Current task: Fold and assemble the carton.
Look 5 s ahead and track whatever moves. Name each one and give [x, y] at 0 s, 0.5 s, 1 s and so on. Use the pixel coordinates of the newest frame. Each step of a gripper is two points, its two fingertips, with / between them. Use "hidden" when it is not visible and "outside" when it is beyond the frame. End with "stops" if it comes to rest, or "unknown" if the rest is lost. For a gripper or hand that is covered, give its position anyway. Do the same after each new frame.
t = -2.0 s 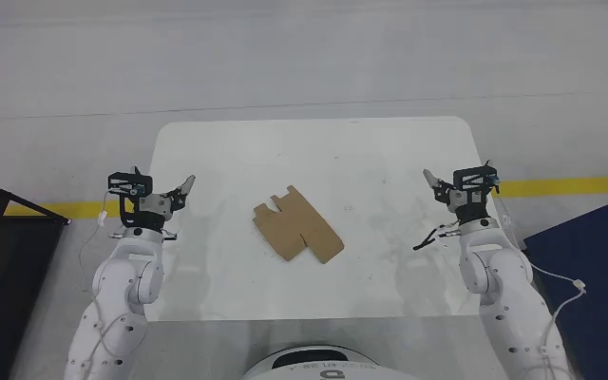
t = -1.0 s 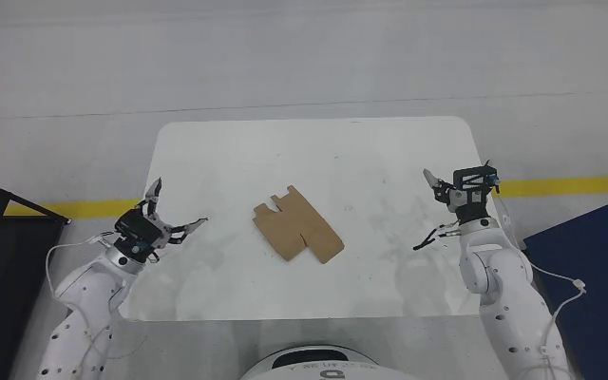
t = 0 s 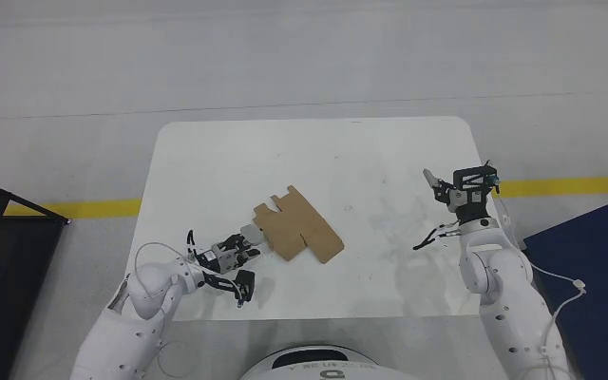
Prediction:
brown cardboard carton: [297, 226] [297, 226] [299, 225] [295, 203] [289, 177] [284, 150] [292, 153] [300, 156] [310, 155] [320, 153] [320, 150]
robot's left gripper: [261, 227]/[259, 254] [270, 224]/[266, 247] [278, 223]/[275, 236] [257, 197]/[257, 198] [245, 194]/[245, 194] [272, 185]/[272, 186] [272, 182]/[272, 183] [278, 168]/[278, 169] [284, 167]/[284, 168] [274, 145]/[273, 146] [316, 165]/[315, 164]

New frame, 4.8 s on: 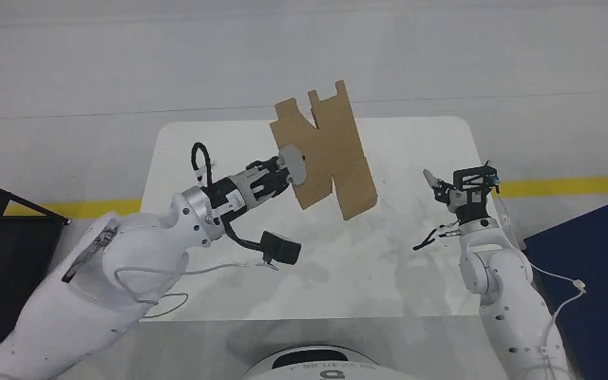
brown cardboard carton: [326, 152] [310, 146] [302, 133] [305, 115] [303, 127] [300, 139] [303, 147] [307, 151] [306, 161] [305, 172] [305, 177]
robot's left gripper: [305, 158]/[304, 158] [316, 165]/[316, 165] [273, 159]/[273, 159] [285, 148]/[286, 148] [277, 158]/[277, 158] [275, 170]/[275, 170] [290, 172]/[290, 172] [296, 175]/[296, 175] [279, 164]/[266, 171] [273, 173]/[238, 180] [277, 177]/[266, 179]
robot's right gripper: [422, 172]/[483, 162] [422, 172]/[483, 162] [422, 172]/[483, 162] [422, 172]/[483, 162] [402, 172]/[456, 159] [389, 148]/[383, 157] [360, 156]/[354, 156] [346, 162]/[345, 162] [348, 163]/[348, 163] [343, 180]/[343, 180] [343, 184]/[343, 184]

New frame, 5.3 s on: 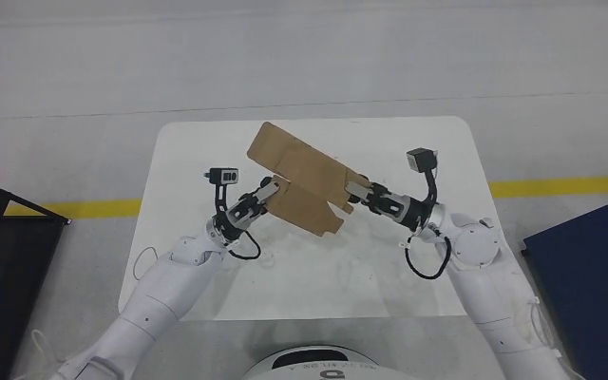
brown cardboard carton: [305, 179] [308, 184] [308, 189] [303, 185] [294, 170] [286, 156] [289, 158] [294, 165] [300, 165] [302, 168] [302, 178]
robot's left gripper: [280, 183]/[280, 183] [280, 185]/[280, 185] [285, 187]/[285, 187] [285, 167]/[285, 167] [277, 153]/[277, 153] [256, 135]/[256, 135] [278, 146]/[279, 146] [276, 151]/[276, 152] [275, 152]/[275, 153] [244, 154]/[255, 196] [265, 189]/[271, 242]
robot's right gripper: [345, 183]/[345, 183] [350, 183]/[353, 176] [340, 203]/[364, 161] [302, 235]/[320, 180] [311, 195]/[342, 144] [336, 178]/[378, 134] [332, 166]/[378, 124] [326, 163]/[360, 127] [331, 153]/[332, 152] [341, 167]/[342, 167] [333, 181]/[333, 181]

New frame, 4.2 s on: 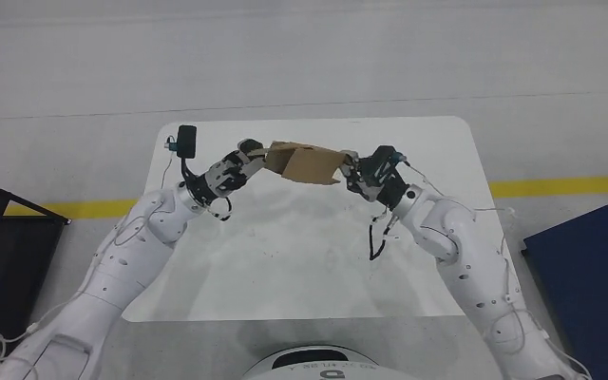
brown cardboard carton: [302, 162] [302, 172] [301, 181] [301, 191] [298, 201] [301, 204] [295, 192] [298, 203] stops
robot's left gripper: [262, 144]/[266, 163] [258, 178]/[267, 232] [275, 195]/[277, 234] [280, 199]/[281, 228] [288, 203]/[287, 234] [297, 222]/[297, 222] [295, 208]/[295, 209] [300, 220]/[300, 220] [304, 219]/[304, 220] [304, 222]/[304, 222] [298, 213]/[298, 214]
robot's right gripper: [334, 156]/[334, 156] [342, 173]/[342, 173] [331, 187]/[332, 186] [332, 195]/[333, 195] [327, 203]/[327, 203] [327, 202]/[328, 201] [335, 197]/[360, 167] [331, 192]/[359, 157] [300, 213]/[328, 173] [304, 186]/[339, 155] [307, 172]/[346, 148]

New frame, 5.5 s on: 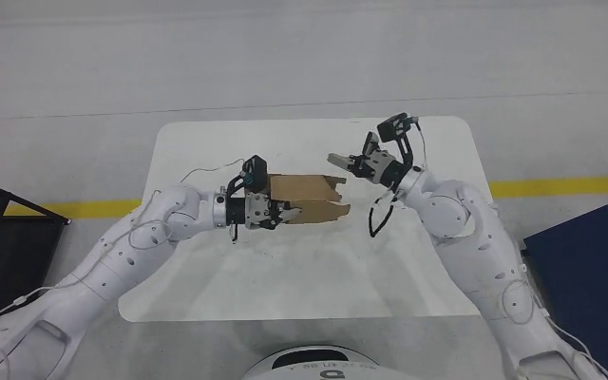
brown cardboard carton: [299, 198] [298, 177] [282, 158] [280, 159] [294, 167] [312, 175] [322, 185] [323, 190] [319, 182] [310, 169] [317, 166]
robot's left gripper: [303, 210]/[303, 210] [302, 178]/[302, 178] [277, 149]/[277, 148] [279, 150]/[279, 150] [282, 148]/[282, 148] [303, 168]/[303, 167] [314, 166]/[314, 165] [322, 173]/[322, 173] [316, 167]/[316, 166] [306, 163]/[305, 162] [313, 160]/[312, 159]
robot's right gripper: [327, 159]/[361, 139] [362, 154]/[382, 139] [369, 145]/[385, 135] [368, 145]/[384, 133] [400, 143]/[407, 132] [372, 158]/[376, 140] [355, 175]/[358, 150] [331, 178]/[343, 154] [343, 168]/[352, 146] [375, 149]/[381, 134] [387, 152]/[397, 138]

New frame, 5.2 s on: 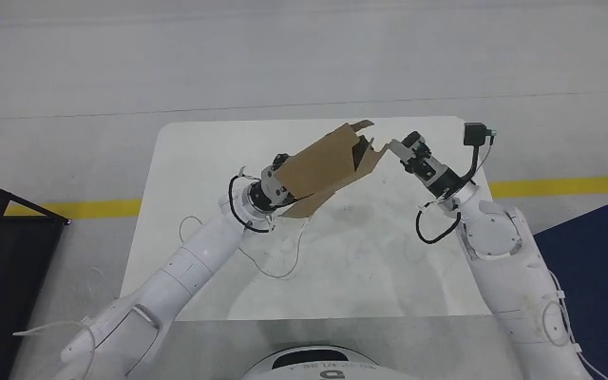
brown cardboard carton: [324, 167] [325, 157] [317, 157] [313, 154] [313, 151] [313, 155] [312, 164] [312, 159] [311, 160] [308, 166] [309, 165]
robot's left gripper: [316, 156]/[315, 155] [319, 144]/[318, 143] [321, 141]/[321, 141] [310, 130]/[309, 129] [302, 133]/[302, 132] [301, 138]/[301, 138] [310, 147]/[309, 146] [305, 145]/[304, 144] stops
robot's right gripper: [391, 144]/[402, 136] [366, 149]/[377, 135] [341, 159]/[355, 135] [348, 158]/[366, 129] [379, 136]/[399, 132] [364, 144]/[381, 133] [347, 151]/[370, 137] [371, 131]/[395, 129] [371, 138]/[395, 130] [343, 153]/[368, 134] [317, 170]/[345, 144]

